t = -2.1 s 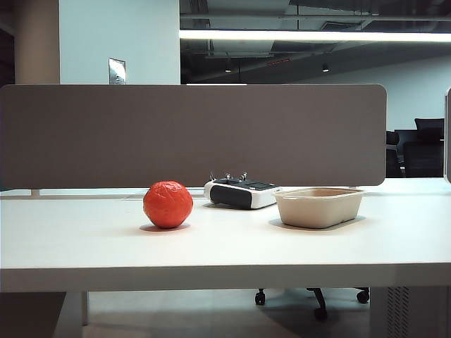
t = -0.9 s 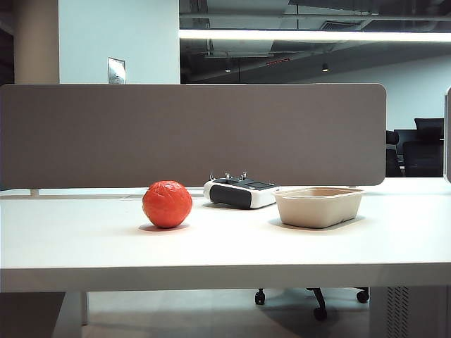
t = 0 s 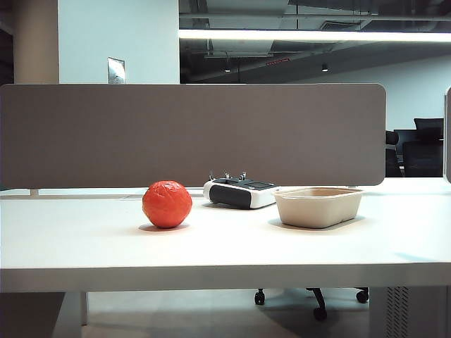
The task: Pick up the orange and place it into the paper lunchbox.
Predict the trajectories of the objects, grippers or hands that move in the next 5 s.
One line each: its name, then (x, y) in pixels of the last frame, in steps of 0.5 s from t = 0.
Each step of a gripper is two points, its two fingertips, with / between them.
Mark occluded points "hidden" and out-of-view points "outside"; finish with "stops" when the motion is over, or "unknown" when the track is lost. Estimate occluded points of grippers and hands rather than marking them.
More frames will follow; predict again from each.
wrinkled orange: (167, 204) (167, 204) (167, 204) (167, 204) (167, 204) (166, 203) (172, 192) (195, 158) (252, 111) (300, 139) (307, 170)
robot's left gripper: outside outside (103, 63)/(150, 47) (133, 113)/(173, 101) (147, 172)/(185, 165) (147, 210)/(186, 205) (149, 209)/(183, 204) (173, 164)/(201, 155) (243, 89)/(273, 74) (282, 142)/(313, 132) (293, 173)/(326, 164)
robot's right gripper: outside outside (362, 3)/(362, 3) (362, 2)/(362, 2) (362, 2)/(362, 2) (362, 2)/(362, 2) (362, 3)/(362, 3) (369, 18)/(369, 18) (399, 16)/(399, 16) outside outside

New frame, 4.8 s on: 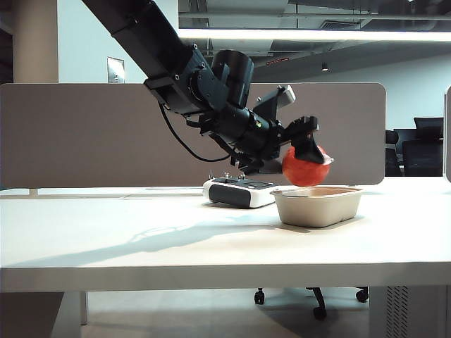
wrinkled orange: (306, 165) (309, 176) (312, 191) (307, 199) stops
robot's left gripper: (288, 168)/(321, 159) (296, 183)/(330, 175) (288, 183)/(330, 174) (283, 146)/(320, 137) (252, 109)/(254, 108) (229, 68)/(231, 66) (140, 14)/(142, 12) (94, 65)/(96, 63) (76, 69)/(78, 67) outside outside
robot's right gripper: outside outside outside outside (414, 6)/(414, 6) outside outside outside outside stops

